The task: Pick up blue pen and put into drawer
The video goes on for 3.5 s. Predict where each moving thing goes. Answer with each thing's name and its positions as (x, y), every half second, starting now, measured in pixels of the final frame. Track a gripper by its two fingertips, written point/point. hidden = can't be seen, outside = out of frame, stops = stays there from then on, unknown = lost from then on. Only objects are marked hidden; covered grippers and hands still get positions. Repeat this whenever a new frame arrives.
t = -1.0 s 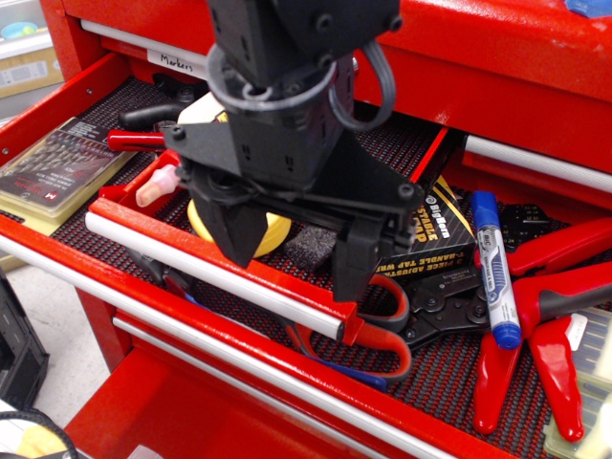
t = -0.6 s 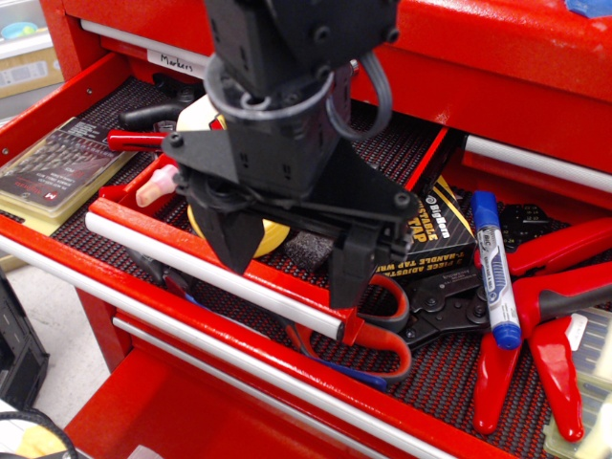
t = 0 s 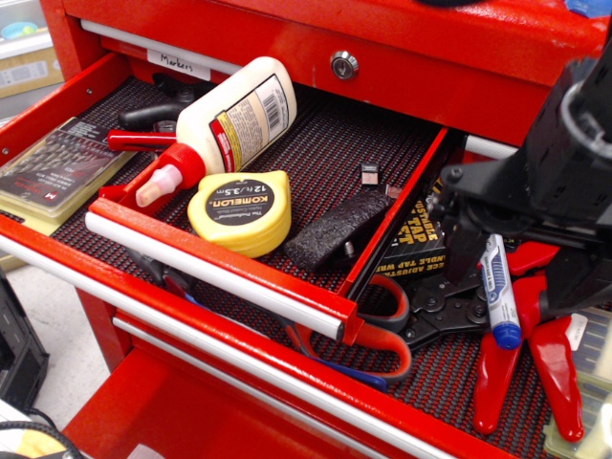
blue and white marker pen: (495, 269) (495, 269) (495, 269) (502, 271) (512, 276) (511, 214) (366, 87) (314, 193)
black robot gripper: (453, 283)/(555, 317) (457, 267)/(555, 277) (451, 278)/(543, 286) (479, 293)/(542, 295) (496, 302)/(535, 304) (498, 237)/(540, 235) (351, 110)/(400, 111) (294, 97)/(373, 105)

